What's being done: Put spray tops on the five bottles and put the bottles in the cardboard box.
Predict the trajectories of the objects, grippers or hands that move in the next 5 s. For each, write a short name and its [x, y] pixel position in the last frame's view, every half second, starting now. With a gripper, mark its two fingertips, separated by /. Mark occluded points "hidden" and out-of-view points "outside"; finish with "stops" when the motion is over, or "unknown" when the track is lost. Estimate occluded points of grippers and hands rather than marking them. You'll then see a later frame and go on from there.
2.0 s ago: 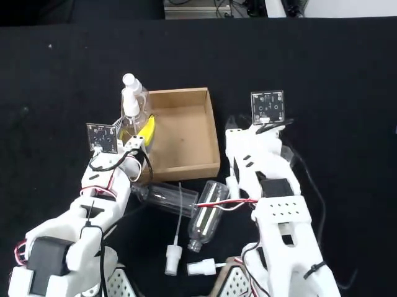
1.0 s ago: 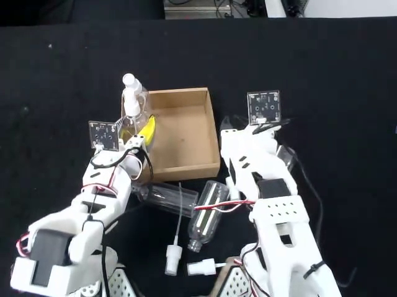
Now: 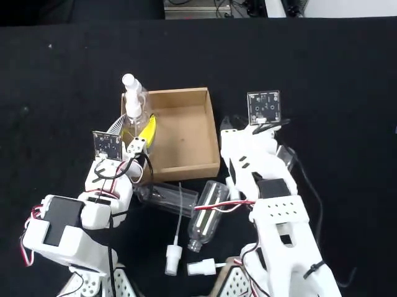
right gripper: [226, 116]/[234, 116] [208, 120]/[216, 118] [176, 113]/[183, 111] [168, 126]/[175, 123] [168, 128]/[175, 125] [168, 128]/[175, 126] [170, 127]/[177, 124] stops

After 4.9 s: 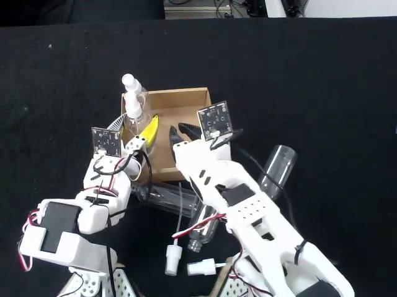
clear bottle with white spray top: [137, 120] [137, 127] [138, 131] [138, 131] [138, 131] [138, 131] [138, 131] [138, 131] [138, 131] [137, 127] [136, 124]
left gripper: [126, 113]/[157, 114] [124, 109]/[161, 112] [109, 93]/[146, 96] [71, 63]/[104, 59] [48, 89]/[75, 84] [28, 130]/[50, 124] [12, 165]/[29, 159] [12, 172]/[27, 166] stops
right gripper: [172, 126]/[179, 123] [172, 126]/[179, 123] [172, 126]/[179, 123] [172, 126]/[179, 123] [178, 129]/[185, 127] [185, 133]/[192, 131] [186, 135]/[194, 132] [159, 148]/[166, 144] [148, 151]/[156, 147] [146, 149]/[154, 145] [144, 148]/[151, 144]

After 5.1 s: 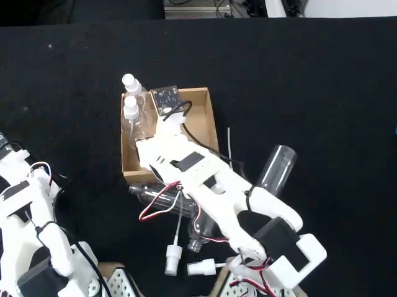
right gripper: [143, 147]/[151, 144] [145, 148]/[152, 144] [169, 122]/[177, 119] [167, 103]/[176, 101] [164, 109]/[171, 107] [154, 111]/[161, 109] [149, 118]/[157, 116] [148, 129]/[156, 126] [147, 139]/[155, 136] [145, 144]/[153, 141] [143, 145]/[150, 142]

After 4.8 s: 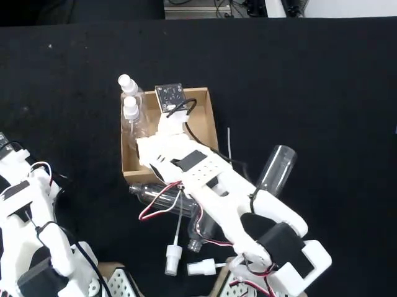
clear uncapped bottle: [275, 176] [275, 176] [275, 176] [275, 176] [275, 176] [275, 176] [275, 176] [273, 175] [271, 175] [295, 181] [303, 185]
right gripper: [143, 145]/[151, 142] [143, 144]/[150, 141] [152, 152]/[159, 148] [187, 172]/[192, 165] [228, 189]/[231, 178] [263, 186]/[265, 171] [292, 171]/[295, 152] [281, 179]/[279, 154] [281, 181]/[272, 160] [295, 190]/[302, 172] [299, 195]/[311, 178]

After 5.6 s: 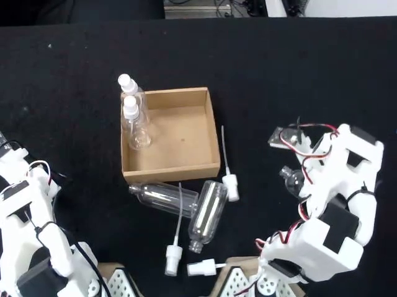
clear uncapped bottle: [306, 189] [324, 193] [342, 196] [356, 198] [351, 196] [338, 200] [345, 197] [359, 193] [370, 187] [380, 190] [396, 198]
left gripper: [12, 171]/[27, 165] [12, 171]/[27, 165] [12, 171]/[27, 165] [12, 171]/[27, 165] [12, 171]/[27, 165] [12, 171]/[27, 165] [38, 178]/[55, 176] [70, 186]/[89, 189] [105, 196]/[126, 204] [152, 223]/[169, 236] [165, 239]/[183, 252]
right gripper: [301, 198]/[313, 181] [317, 199]/[332, 187] [334, 201]/[351, 193] [347, 201]/[365, 197] [343, 200]/[360, 193] [334, 209]/[345, 193] [340, 205]/[353, 190] [351, 196]/[368, 188] [361, 189]/[380, 185] [367, 190]/[386, 186] outside

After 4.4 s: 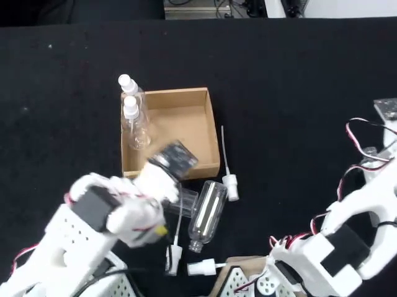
clear uncapped bottle: [377, 188] [396, 198] [396, 198] [396, 198] [396, 198] [396, 197] [395, 192] [395, 189] [388, 179] [341, 161] [288, 155]
clear uncapped bottle: [166, 199] [166, 199] [166, 199] [166, 199] [166, 199] [165, 198] [161, 195] [158, 193] stops
white spray top with tube: [176, 243] [176, 243] hidden hidden hidden hidden hidden [149, 158] [101, 124] [39, 125] [20, 158]
left gripper: [149, 220]/[165, 233] [166, 238]/[183, 251] [165, 244]/[183, 256] [164, 249]/[182, 262] [163, 253]/[179, 264] [158, 246]/[166, 255] [143, 234]/[147, 245] [129, 193]/[134, 204] [84, 151]/[96, 160] [29, 152]/[42, 160] [8, 174]/[20, 183]
right gripper: [367, 190]/[386, 186] outside outside outside outside outside [388, 192]/[396, 187] [388, 190]/[396, 186] [379, 179]/[395, 177] [332, 159]/[352, 159] [279, 153]/[299, 153]

